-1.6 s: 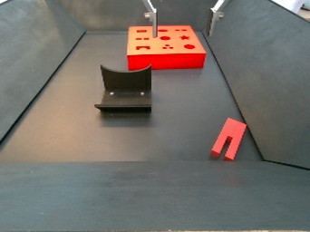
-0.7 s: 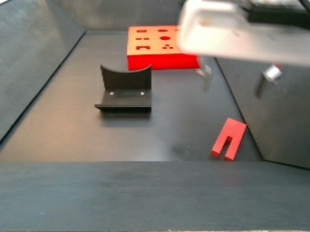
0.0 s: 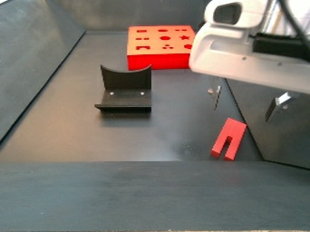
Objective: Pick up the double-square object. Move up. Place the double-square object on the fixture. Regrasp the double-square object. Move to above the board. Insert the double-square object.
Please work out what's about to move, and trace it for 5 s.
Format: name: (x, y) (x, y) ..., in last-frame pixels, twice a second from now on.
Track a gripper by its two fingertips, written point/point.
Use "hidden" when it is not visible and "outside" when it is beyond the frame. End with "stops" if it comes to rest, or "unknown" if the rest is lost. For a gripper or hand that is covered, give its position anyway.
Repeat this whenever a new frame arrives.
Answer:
red two-pronged block: (230, 138) (230, 138) (230, 138) (230, 138) (230, 138) (229, 138) (228, 138) (224, 137) (221, 136) stops
gripper: (217, 108)/(264, 119) (216, 113)/(261, 126) (216, 117)/(258, 133) (217, 120)/(254, 139) (217, 121)/(252, 142) (219, 120)/(249, 142) (218, 117)/(241, 141) (217, 121)/(240, 147) (212, 121)/(244, 143) (222, 126)/(236, 136) (224, 129)/(239, 138)

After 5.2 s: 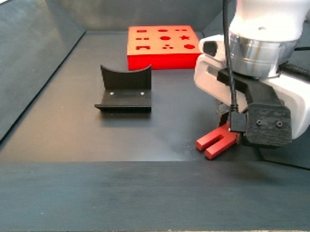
red two-pronged block: (220, 139) (226, 126) (228, 117) (230, 106) (236, 93) (243, 73) (230, 49) (211, 31) (196, 26) (182, 27) (168, 27)
gripper: (223, 128)/(238, 139) (227, 116)/(243, 126) (229, 107)/(246, 118) (233, 96)/(250, 108) (238, 83)/(257, 94) (246, 64)/(267, 74) (227, 39)/(249, 46) (203, 22)/(224, 27) (186, 14)/(206, 16) (171, 16)/(190, 18) (157, 19)/(176, 20)

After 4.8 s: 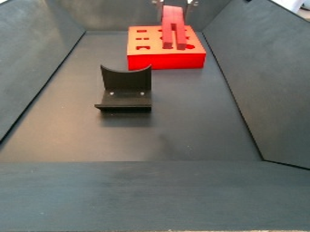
red two-pronged block: (173, 27) (160, 28) (147, 29) (134, 30) (128, 38) (127, 62) (126, 77) (125, 83) stops
gripper: (162, 18)/(181, 19) (150, 19)/(168, 20) (135, 19)/(154, 20) (124, 20)/(142, 20) (116, 24)/(135, 24) (118, 53)/(134, 53) (117, 75)/(133, 75) (108, 76)/(142, 76) (102, 54)/(140, 54) (99, 28)/(139, 27) (102, 6)/(141, 4)

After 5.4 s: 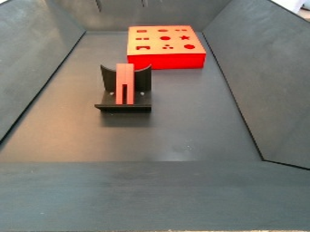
red two-pronged block: (125, 84) (125, 84) (125, 84) (125, 84) (125, 84) (125, 84) (125, 84) (125, 83) (123, 75) (118, 49) (112, 18)
gripper: (101, 8)/(141, 4) (101, 10)/(142, 5) (101, 10)/(143, 6) (101, 8)/(144, 5) (100, 6)/(144, 3) (106, 32)/(147, 28) (110, 59)/(147, 55) (111, 77)/(145, 75) (117, 70)/(132, 69) (110, 42)/(127, 40) (103, 7)/(122, 5)

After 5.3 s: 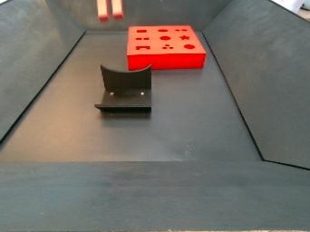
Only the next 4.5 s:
red two-pronged block: (108, 0) hidden hidden hidden hidden hidden (141, 0) (141, 7) (140, 17) (141, 23)
gripper: outside outside outside outside outside outside outside (129, 2)/(142, 3) (133, 12)/(145, 12) (134, 18)/(146, 18)

